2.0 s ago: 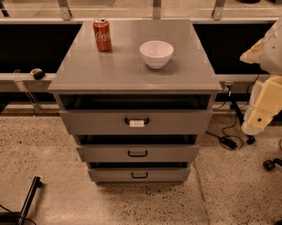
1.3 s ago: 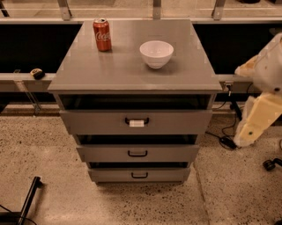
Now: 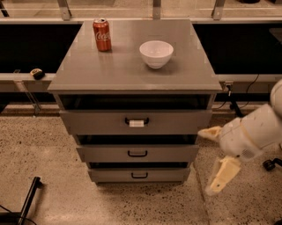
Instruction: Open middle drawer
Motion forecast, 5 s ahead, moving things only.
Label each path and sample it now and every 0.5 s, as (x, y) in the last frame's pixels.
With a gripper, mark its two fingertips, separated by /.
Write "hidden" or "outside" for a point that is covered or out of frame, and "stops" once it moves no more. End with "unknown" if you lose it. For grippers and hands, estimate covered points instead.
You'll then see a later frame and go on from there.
robot gripper: (199, 133)/(209, 193) (183, 153)/(196, 211) (180, 152)/(191, 207) (173, 142)/(183, 191) (172, 140)/(181, 186) (172, 141)/(182, 186) (176, 140)/(185, 184) (177, 137)/(185, 178) (177, 137)/(184, 174) (177, 139)/(182, 171) (177, 143)/(181, 173)

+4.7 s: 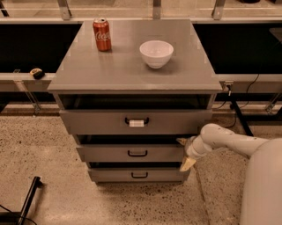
gray drawer with black handle: (137, 149) (137, 151) (137, 153) (137, 158) (137, 161) (137, 163) (137, 164) stops
robot gripper: (177, 140)/(181, 171) (177, 144)/(181, 174) (177, 148)/(181, 178) (178, 157)/(184, 188) (181, 166)/(188, 199) (183, 171)/(190, 206) (178, 166)/(184, 196) (171, 159)/(175, 178) (167, 157)/(168, 160) (168, 163)/(169, 167) (170, 172)/(171, 176)

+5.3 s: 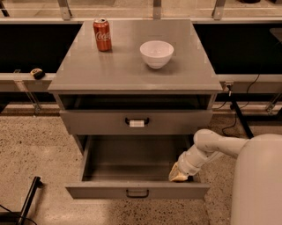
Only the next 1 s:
robot gripper: (169, 178)/(171, 180) (170, 182)/(172, 185) (175, 187)/(178, 190)

